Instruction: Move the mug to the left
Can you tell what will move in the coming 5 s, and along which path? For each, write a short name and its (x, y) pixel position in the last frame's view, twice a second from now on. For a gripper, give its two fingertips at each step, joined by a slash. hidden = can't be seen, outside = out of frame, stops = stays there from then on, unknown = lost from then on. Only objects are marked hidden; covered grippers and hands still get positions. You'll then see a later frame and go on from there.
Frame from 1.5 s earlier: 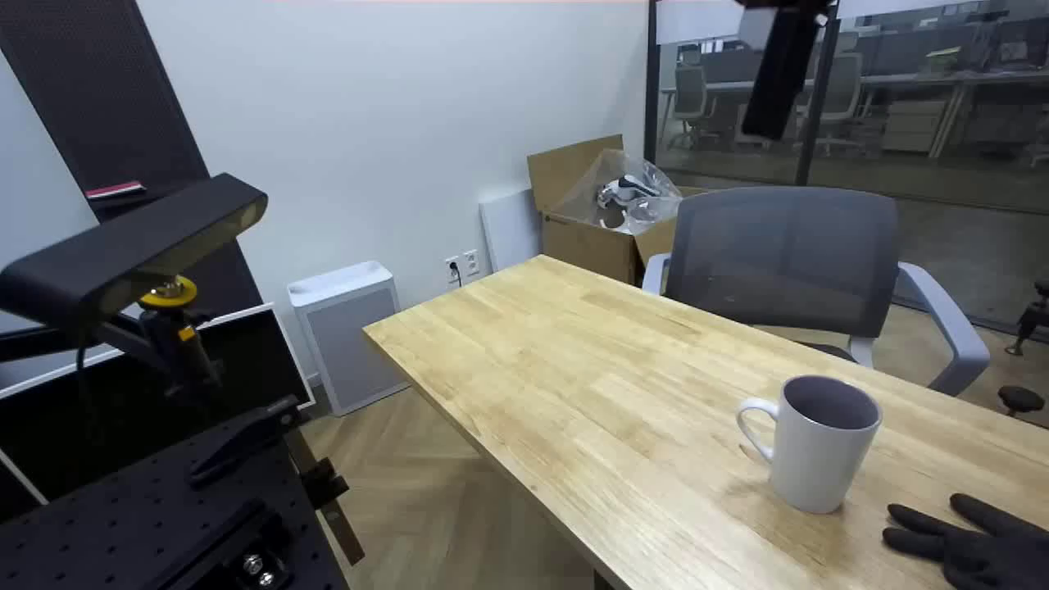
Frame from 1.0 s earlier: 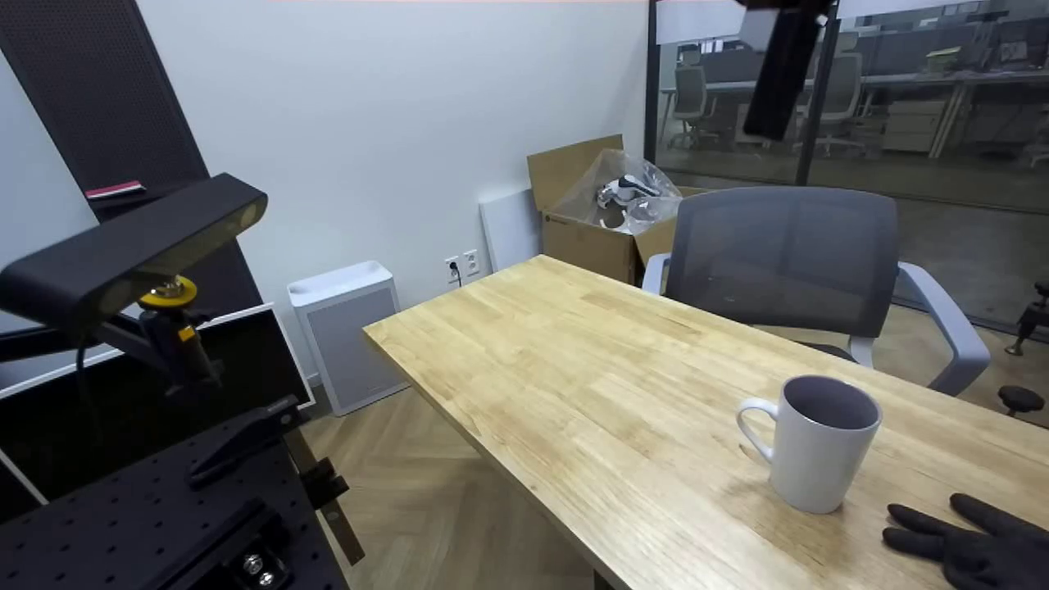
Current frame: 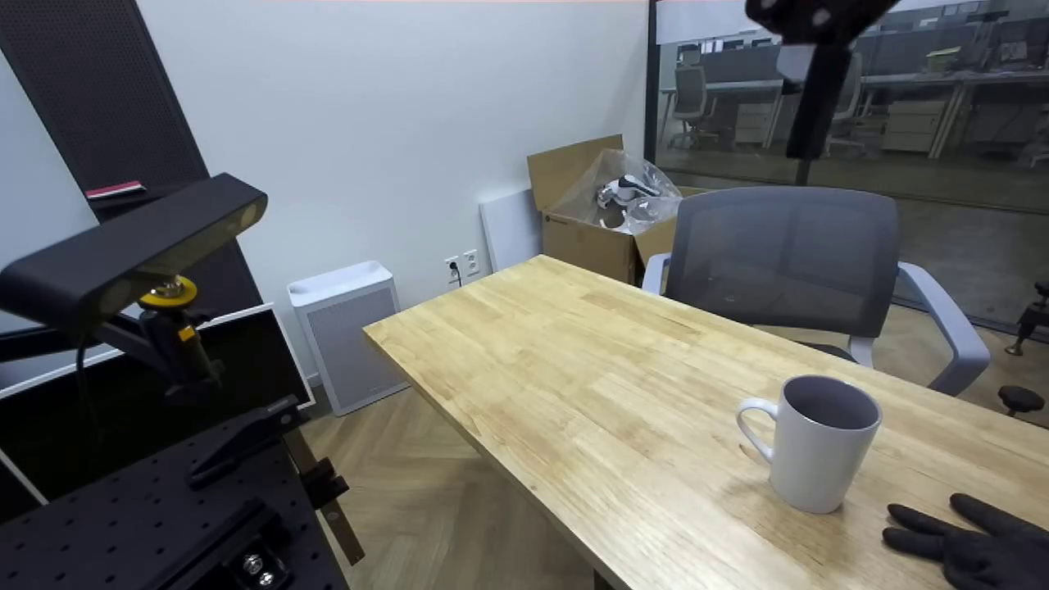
gripper: outside/(824, 155) outside/(884, 164) outside/(953, 157) outside/(999, 173) outside/(948, 213) outside/(895, 259) (1016, 331)/(872, 295) (1016, 364)/(871, 325) (1015, 396)/(872, 354) (997, 428)/(858, 384) (990, 428)/(855, 386)

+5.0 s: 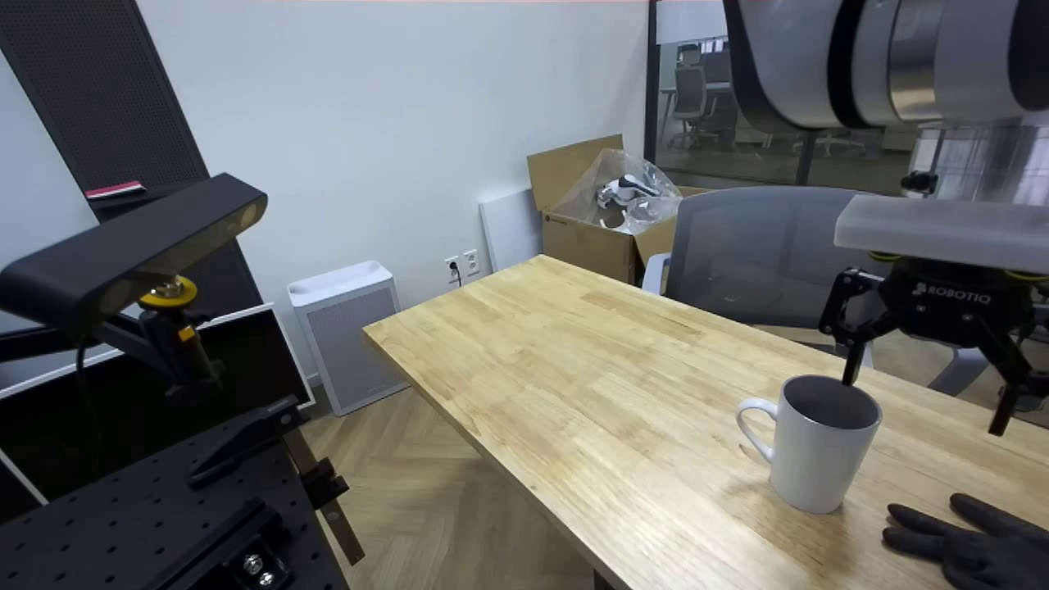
white mug: (815, 442) (815, 442) (815, 442) (815, 442) (815, 442) (815, 442) (811, 442) (803, 440) (822, 422) (833, 397) (801, 376)
gripper: (990, 428)/(855, 386) (989, 409)/(857, 370) (986, 413)/(854, 374) (950, 421)/(833, 382) (919, 435)/(813, 395) (904, 474)/(802, 426) (871, 477)/(817, 450) (847, 472)/(838, 467) (873, 448)/(863, 443) (896, 422)/(885, 418) (845, 398)/(835, 394)

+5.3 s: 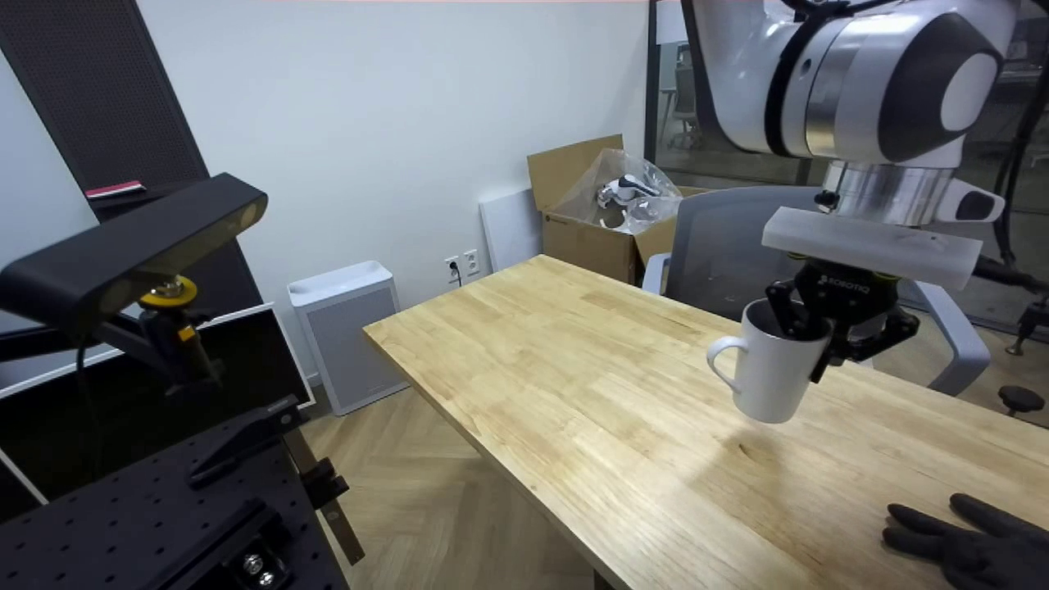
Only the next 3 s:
white mug: (772, 361) (717, 357) (669, 359) (669, 376) (679, 381) (683, 382) (696, 382)
gripper: (813, 380)/(804, 377) (751, 361)/(744, 359) (704, 369)/(697, 367) (704, 385)/(697, 384) (729, 392)/(705, 387) (769, 380)/(706, 369) (826, 307)/(744, 300)

